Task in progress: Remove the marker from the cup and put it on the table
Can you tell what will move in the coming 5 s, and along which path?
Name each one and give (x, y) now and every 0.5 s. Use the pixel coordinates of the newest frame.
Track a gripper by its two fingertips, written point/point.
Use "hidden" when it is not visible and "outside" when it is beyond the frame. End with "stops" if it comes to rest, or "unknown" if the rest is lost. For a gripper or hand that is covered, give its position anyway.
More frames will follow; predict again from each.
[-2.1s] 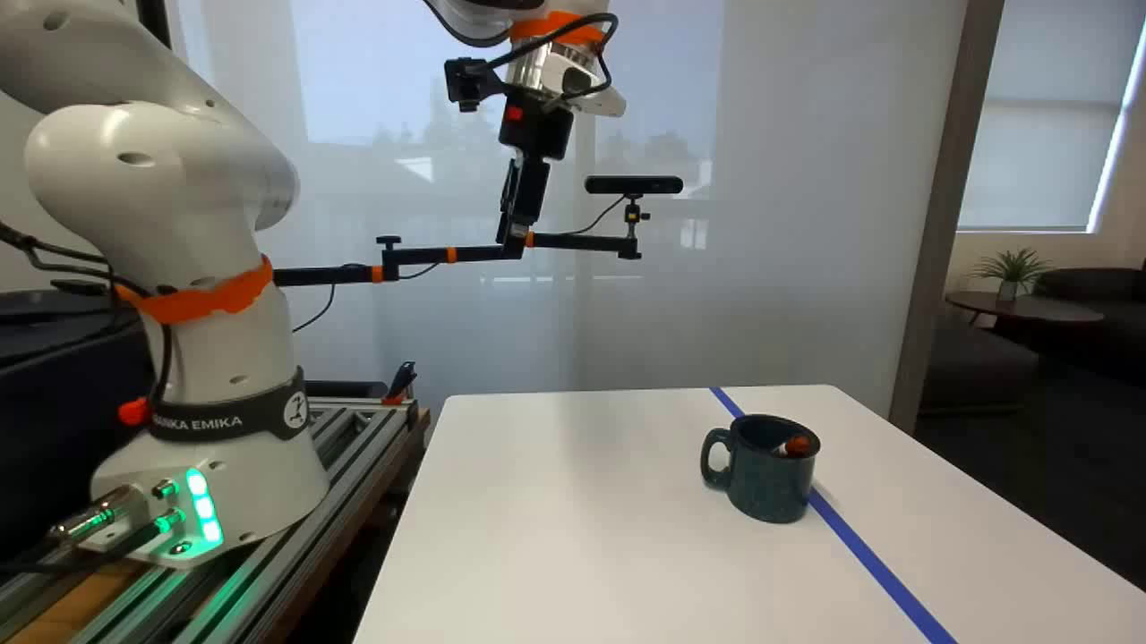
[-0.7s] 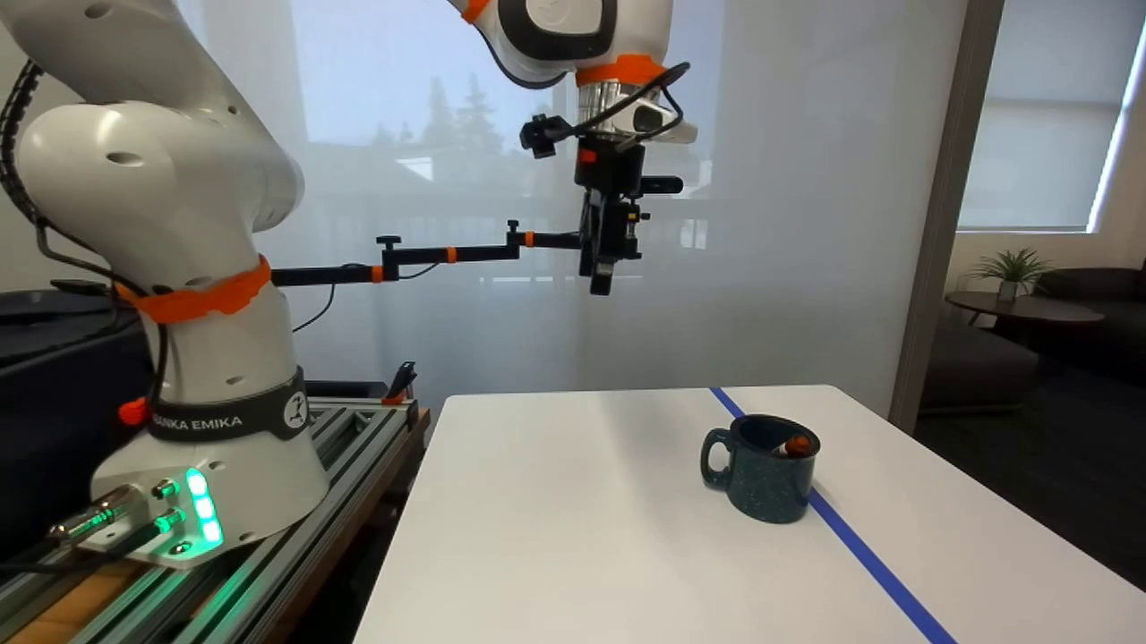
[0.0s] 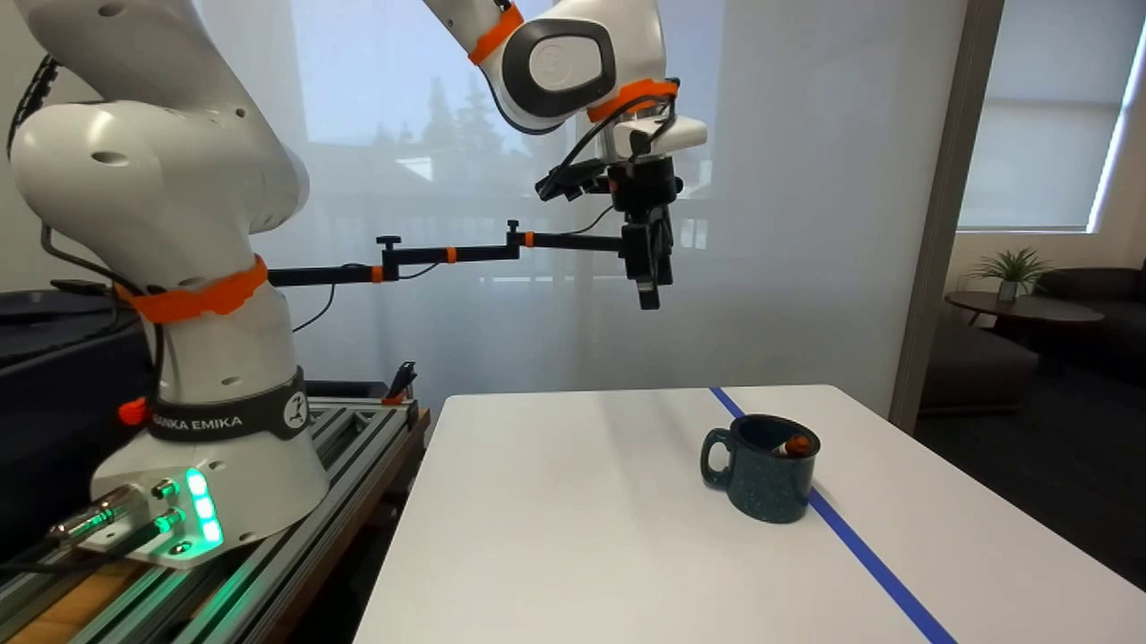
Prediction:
gripper: (652, 309)/(664, 286) (685, 323)/(714, 295) (717, 332)/(758, 303) (724, 339)/(773, 310) (749, 372)/(803, 344) (773, 408)/(827, 382) (779, 412)/(826, 389) (772, 406)/(820, 382) (767, 404)/(818, 382) (763, 418)/(796, 406) (761, 424)/(790, 414)

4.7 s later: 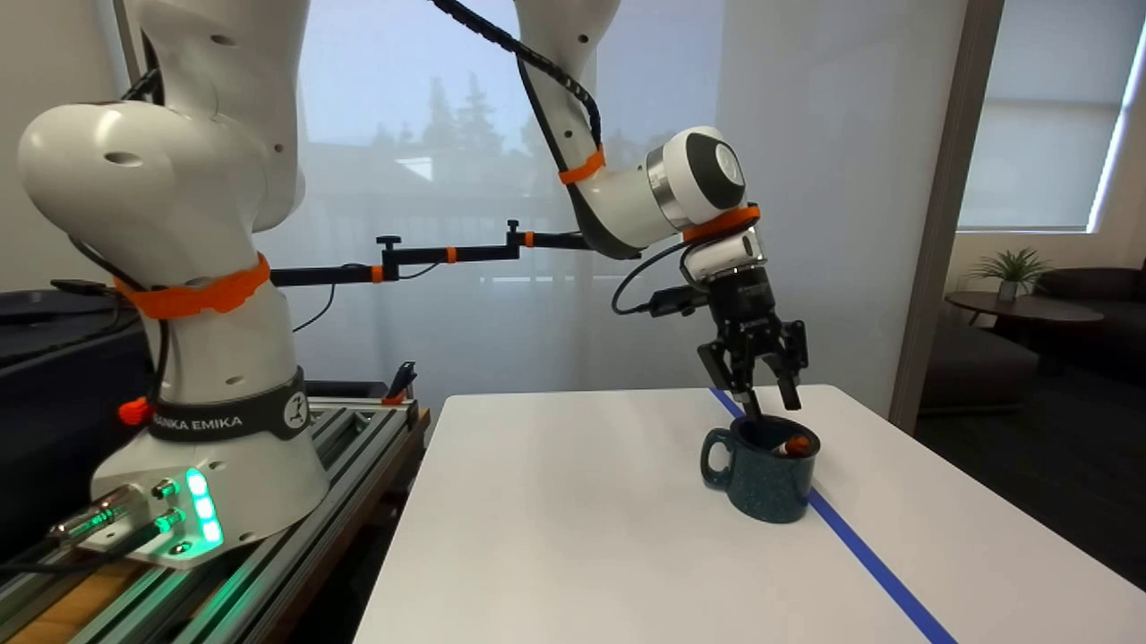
orange marker: (777, 458) (777, 458) (777, 458) (777, 458) (777, 458) (779, 453) (780, 449) (782, 419) (769, 373) (708, 365) (682, 397)
gripper: (759, 421)/(794, 408) (760, 428)/(790, 418) (757, 435)/(784, 427) (761, 443)/(784, 435) (770, 446)/(795, 437) (775, 455)/(792, 449) (779, 454)/(790, 450) (785, 421)/(796, 416) (772, 372)/(783, 368) (707, 363)/(720, 359) (668, 392)/(681, 388)

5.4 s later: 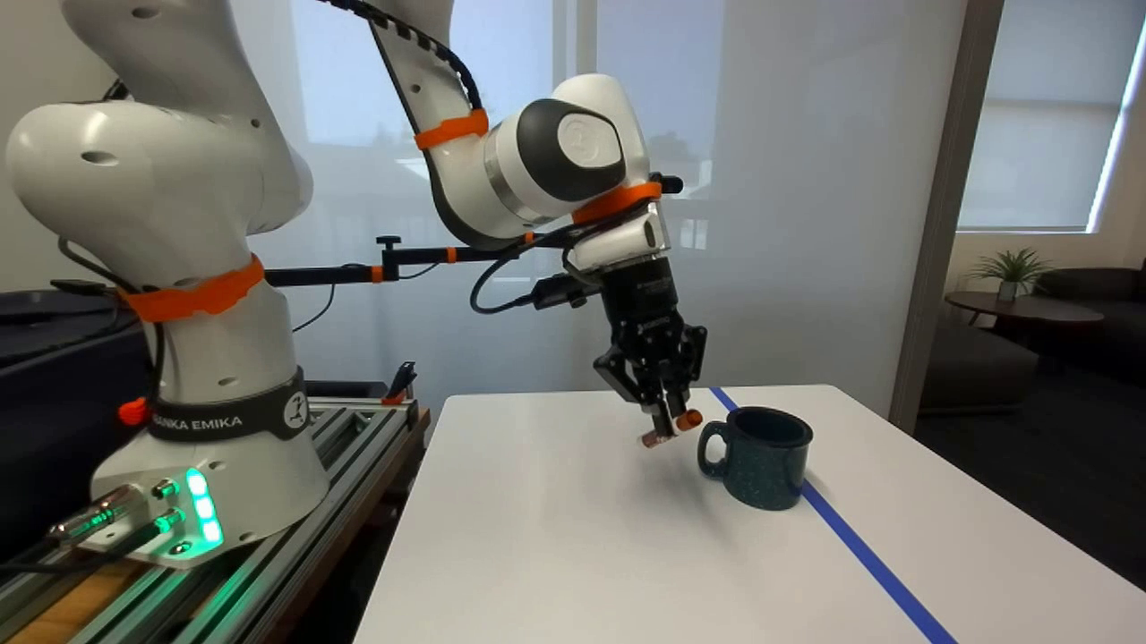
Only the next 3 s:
orange marker: (670, 429) (675, 480) (680, 530) (686, 551) (693, 567) (700, 584) (700, 585)
gripper: (668, 433)/(681, 427) (661, 497)/(673, 490) (675, 538)/(687, 530) (690, 567)/(711, 551) (683, 553)/(731, 516) (683, 484)/(731, 450) (625, 412)/(676, 391)

